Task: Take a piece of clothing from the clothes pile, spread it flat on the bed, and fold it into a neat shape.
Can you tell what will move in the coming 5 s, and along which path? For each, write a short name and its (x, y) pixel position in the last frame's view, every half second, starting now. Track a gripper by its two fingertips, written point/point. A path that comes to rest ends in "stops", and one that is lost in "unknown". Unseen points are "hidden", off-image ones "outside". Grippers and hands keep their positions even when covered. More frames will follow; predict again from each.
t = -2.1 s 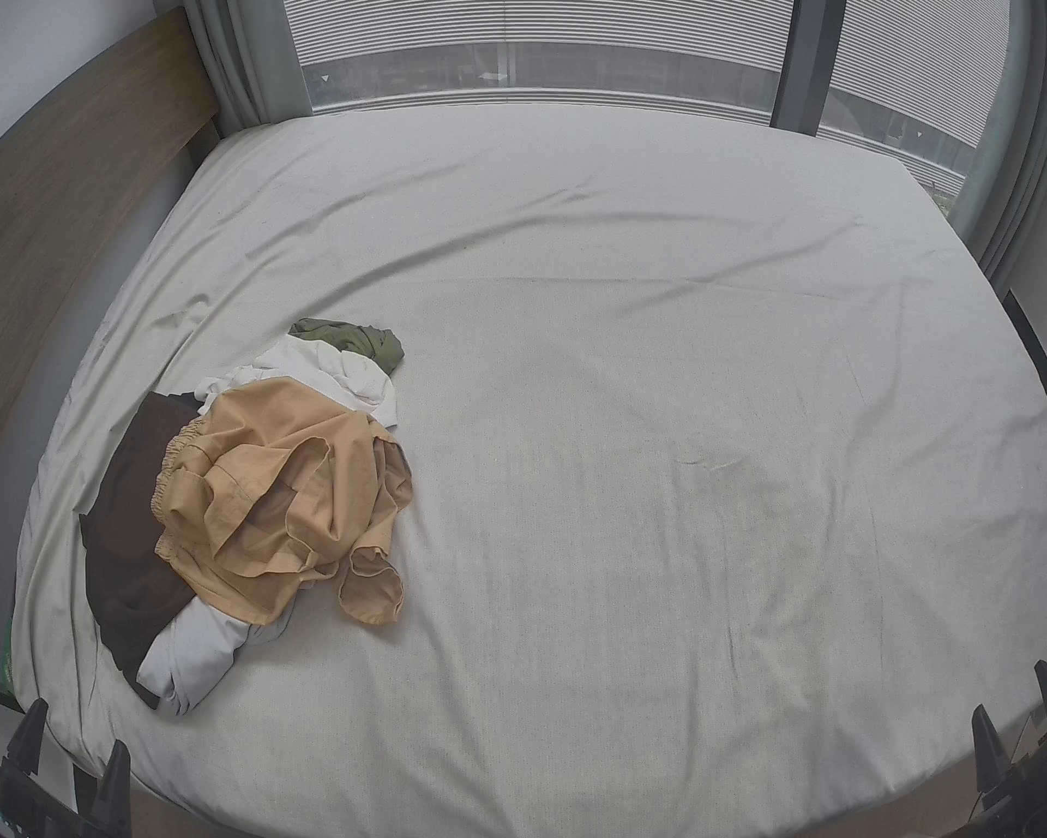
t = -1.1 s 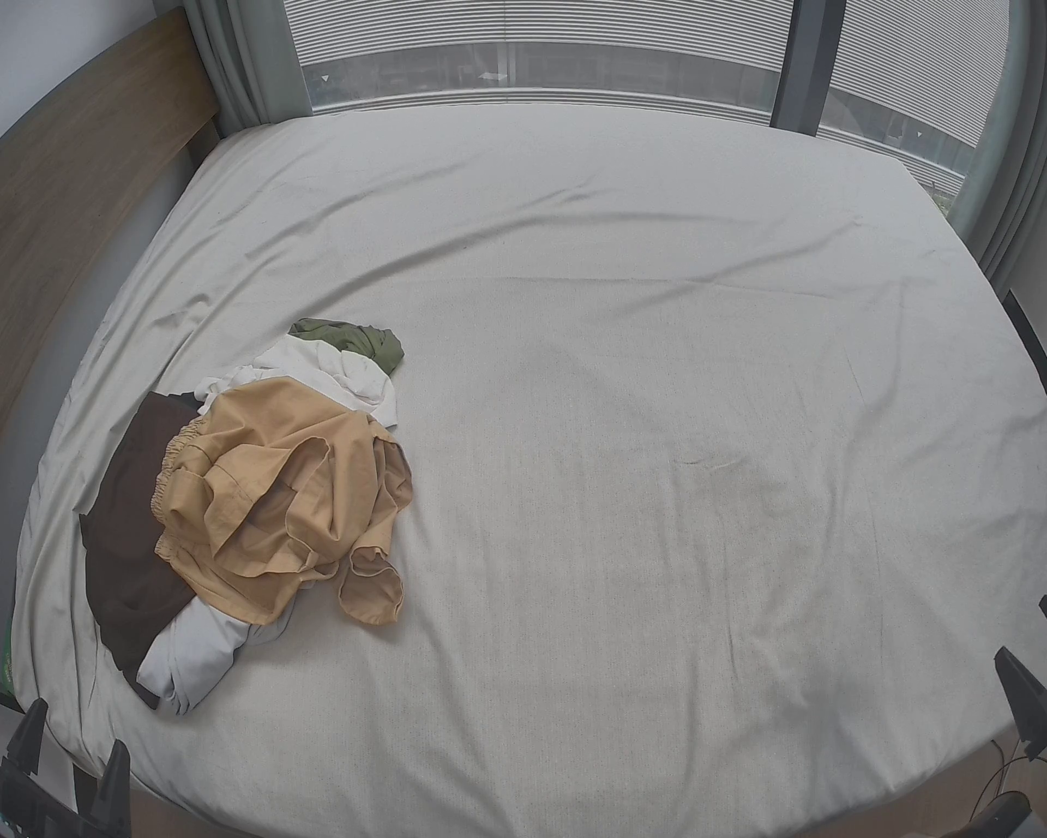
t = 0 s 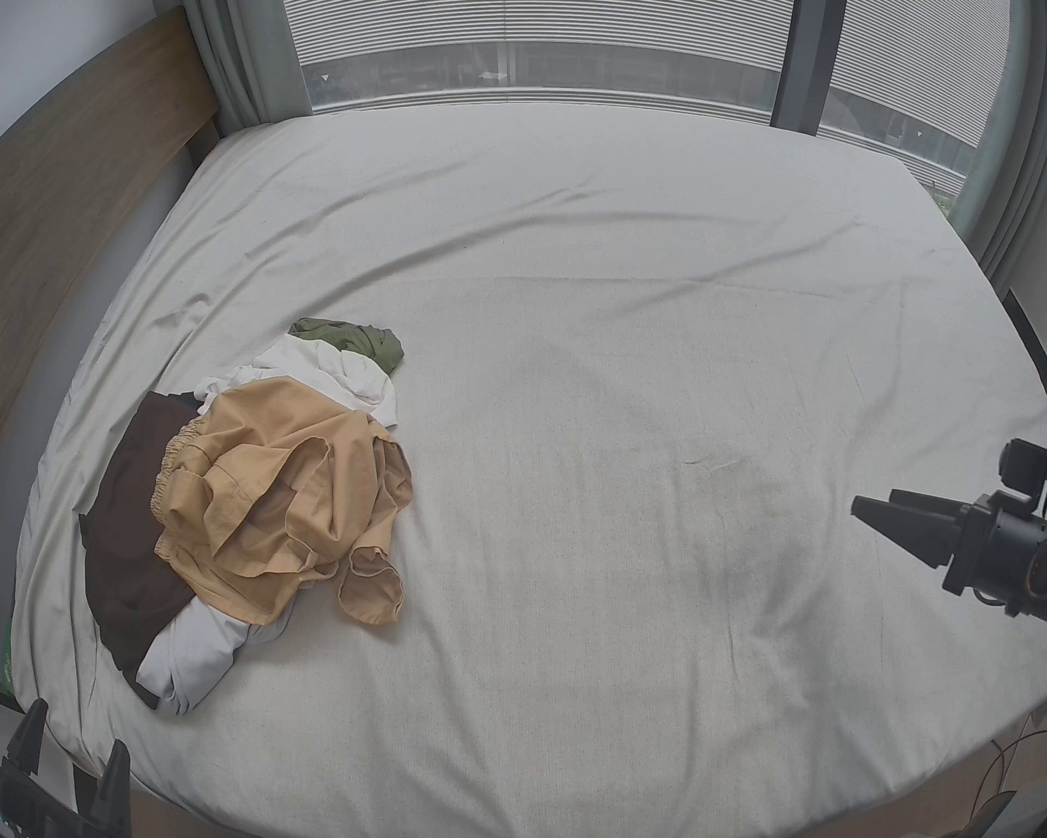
tan shorts: (283, 498) (283, 498) (283, 498) (283, 498) (283, 498) (283, 498) (283, 498) (283, 499) (287, 501) (296, 507) (310, 516)
robot's right gripper: (851, 493)/(889, 486) (731, 492)/(784, 484) (599, 501)/(665, 493) (484, 542)/(559, 532) (425, 571)/(501, 559) (372, 580)/(450, 570) (340, 591)/(416, 584) (349, 600)/(399, 596) (391, 619)/(395, 618) (426, 631)/(430, 631) (488, 632)/(492, 631)

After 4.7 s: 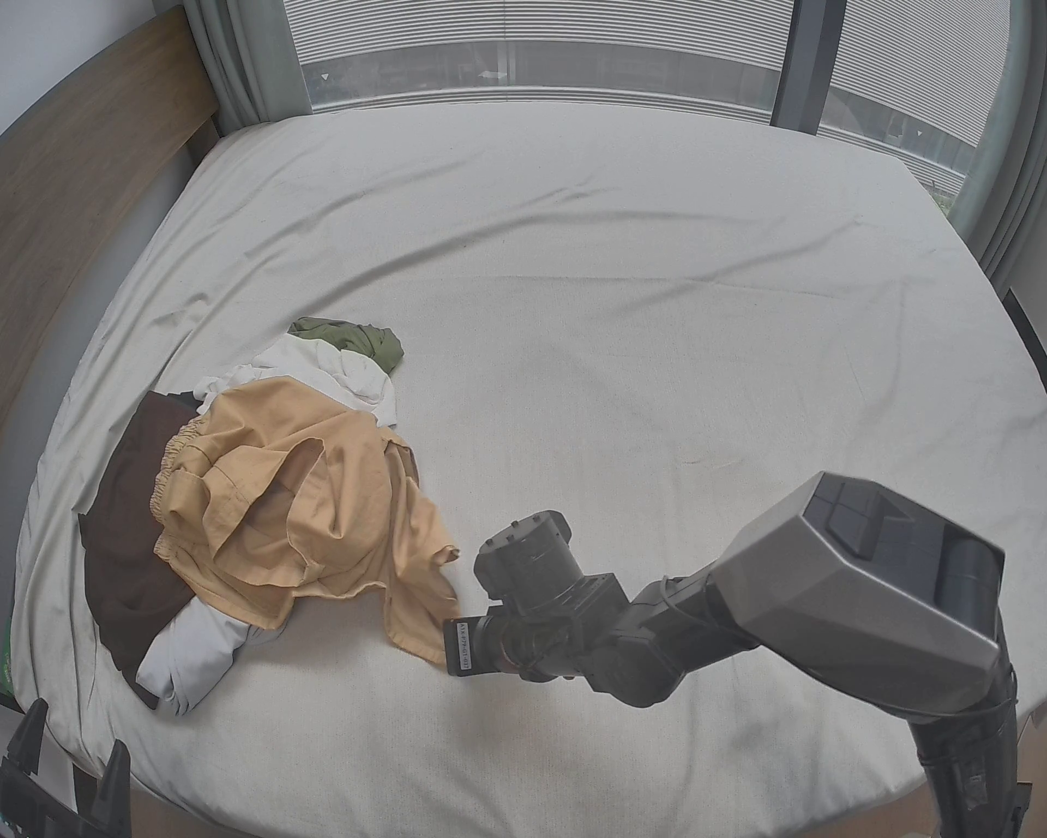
tan shorts: (299, 509) (318, 521) (336, 533) (356, 543) (382, 555) (394, 561) (394, 561) (394, 561) (414, 570) (442, 583) (479, 601)
robot's right gripper: (453, 635)/(457, 634) (510, 635)/(514, 635) (555, 641)/(558, 641) (595, 644)/(599, 643) (642, 647)/(646, 646) (686, 650)/(690, 649) (617, 653)/(689, 638) (591, 663)/(630, 655) (639, 666)/(643, 665) (683, 672)/(688, 671) (732, 680)/(736, 679)

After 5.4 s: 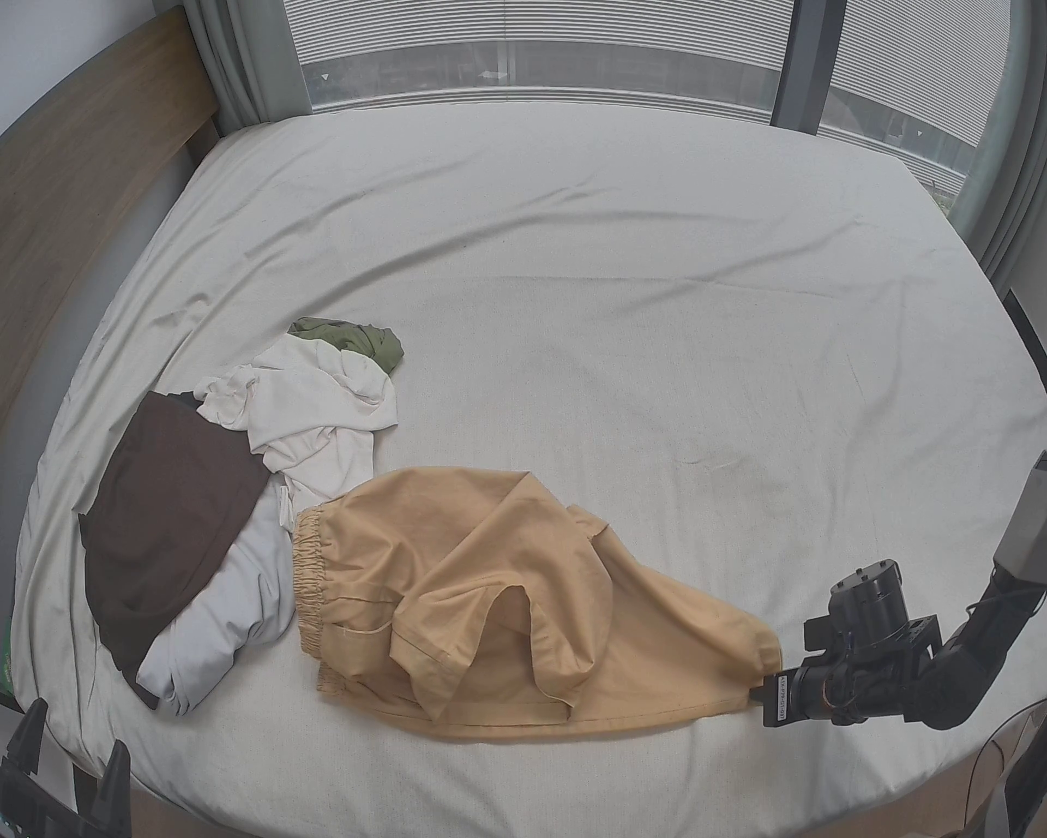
tan shorts: (507, 614) (526, 621) stops
robot's left gripper: (45, 700)/(119, 742) (45, 700)/(119, 742) (45, 700)/(119, 742) (46, 700)/(120, 743) (48, 701)/(123, 746) (31, 682)/(105, 737) (8, 542)/(7, 600) (167, 539)/(168, 612) (249, 565)/(282, 633) (273, 598)/(315, 663) (285, 618)/(328, 675)
robot's right gripper: (756, 688)/(759, 687) (773, 690)/(777, 689) (775, 687)/(779, 687) (736, 649)/(802, 638) (722, 581)/(791, 566) (657, 582)/(727, 554) (615, 596)/(678, 562) (611, 606)/(668, 571) (613, 607)/(670, 572) (607, 622)/(664, 585) (530, 654)/(594, 614)

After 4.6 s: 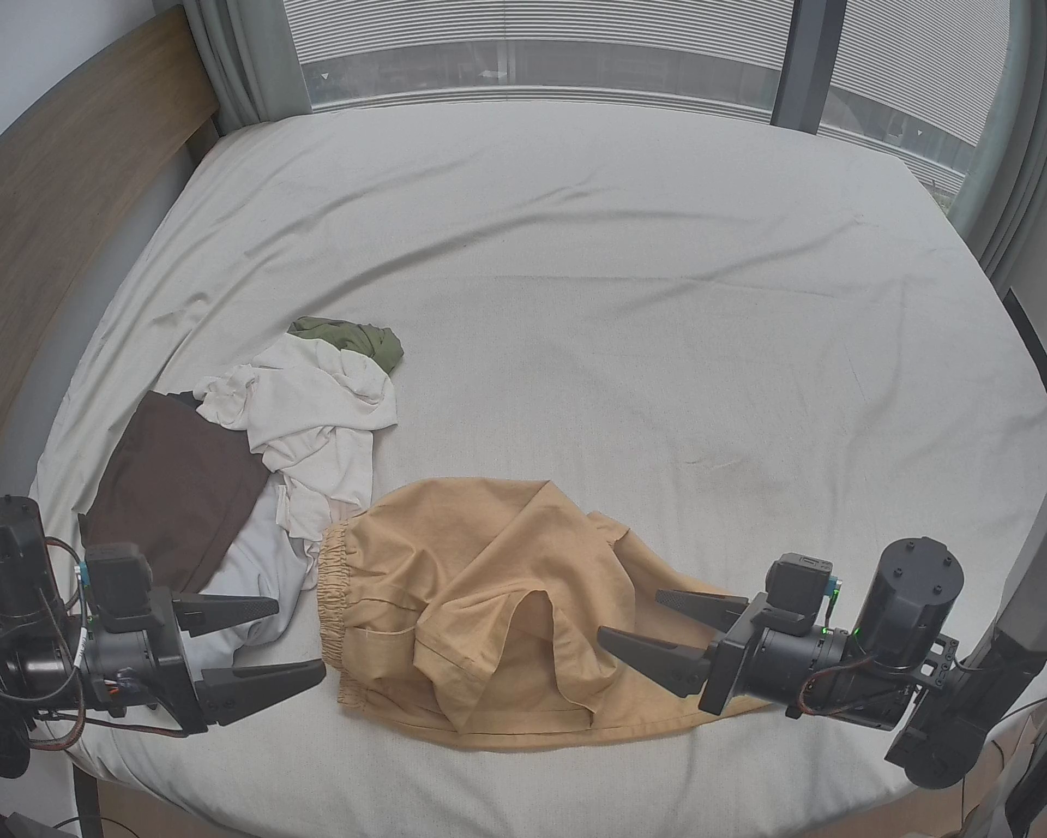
robot's left gripper: (276, 605)/(319, 667) (287, 619)/(330, 673) (284, 596)/(329, 634) (303, 589)/(349, 620) (322, 594)/(367, 617) (351, 606)/(392, 614) (368, 598)/(406, 600) (379, 589)/(381, 589) (376, 572)/(378, 572) stops
robot's right gripper: (600, 631)/(658, 593) (508, 659)/(574, 621) (455, 666)/(522, 632) (442, 672)/(509, 638) (442, 671)/(509, 638) (444, 670)/(511, 636) (443, 668)/(511, 635) (445, 664)/(513, 631) (436, 670)/(505, 637) (438, 664)/(468, 649) (501, 628)/(504, 627)

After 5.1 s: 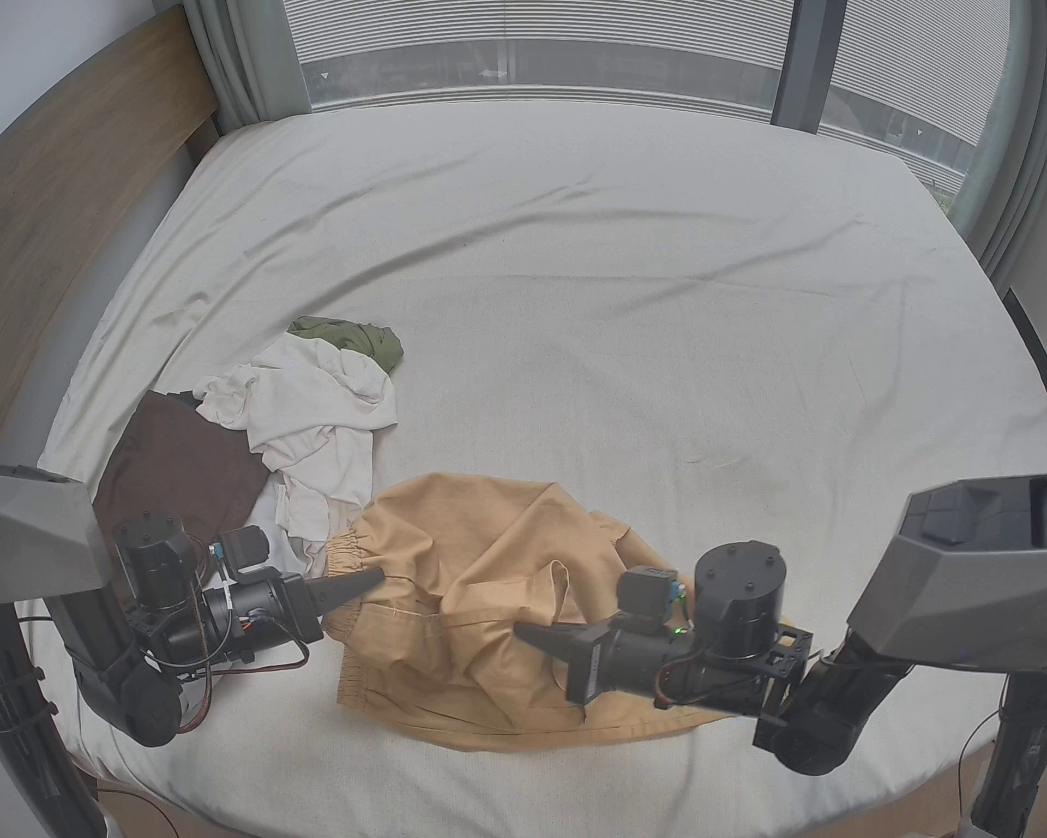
tan shorts: (533, 620) (535, 619) (535, 620) (535, 620) (535, 620) (536, 620) (537, 617) (538, 612) (539, 603) (544, 573) (550, 543)
robot's left gripper: (378, 573)/(380, 574) (380, 579)/(382, 579) (383, 582)/(385, 582) (388, 584)/(390, 585) (389, 584)/(391, 584) (392, 586)/(394, 586) (391, 585)/(394, 585) (385, 566)/(388, 566) (372, 493)/(374, 493) (342, 419)/(343, 418) (316, 401)/(317, 400)
robot's right gripper: (527, 616)/(530, 615) (614, 585)/(616, 584) (596, 626)/(627, 605) (533, 695)/(571, 652) (447, 697)/(494, 652) (396, 669)/(449, 632) (424, 634)/(432, 629) (495, 569)/(498, 568) (645, 496)/(647, 495) (723, 415)/(724, 414) (775, 358)/(775, 358)

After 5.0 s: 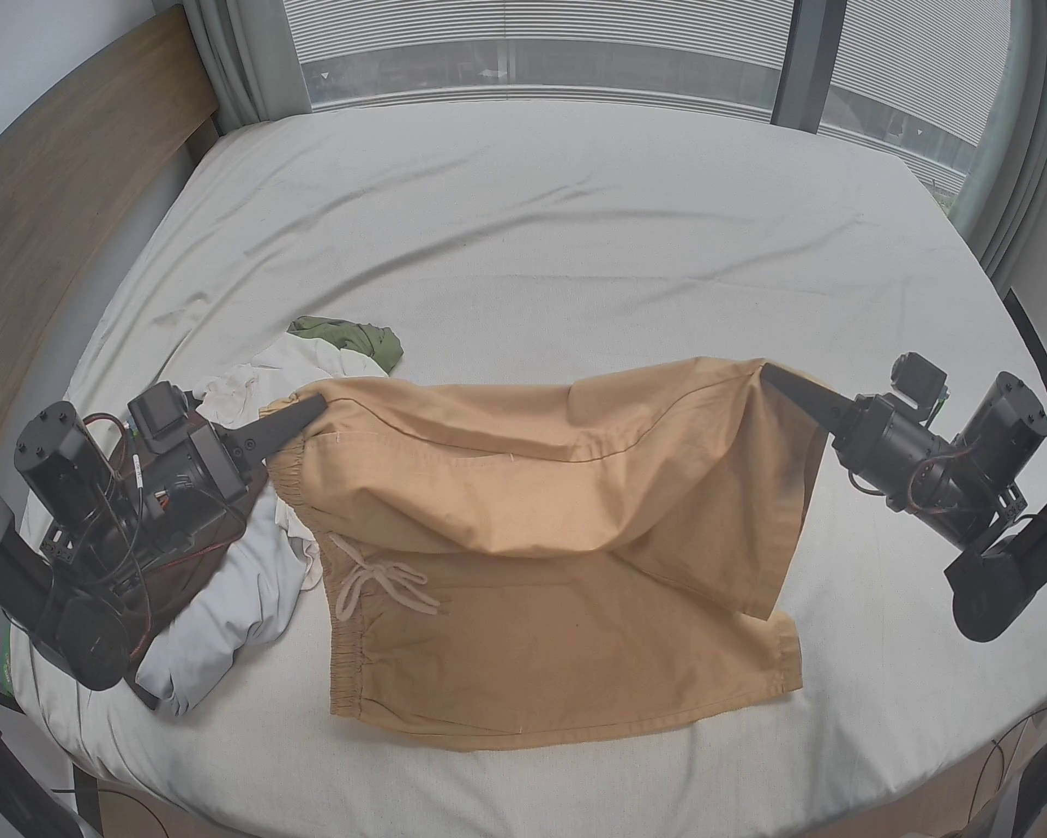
tan shorts: (550, 543) (550, 525) (551, 522) (548, 512) (551, 513) (553, 514) (553, 515) (555, 513) (556, 507) (556, 499) (555, 494)
robot's left gripper: (316, 401)/(317, 400) (297, 390)/(298, 388) (292, 386)/(293, 384) (290, 367)/(290, 365) (289, 370)/(289, 368) (299, 385)/(300, 383) (300, 372)/(301, 370) (319, 354)/(321, 353) (333, 333)/(335, 332) (341, 326)/(343, 324) (346, 328)/(349, 325)
robot's right gripper: (775, 358)/(775, 358) (805, 335)/(805, 336) (813, 344)/(814, 344) (824, 322)/(824, 323) (834, 318)/(833, 319) (821, 345)/(821, 346) (825, 341)/(825, 341) (820, 327)/(820, 328) (791, 313)/(791, 314) (765, 285)/(766, 286) (747, 283)/(748, 285)

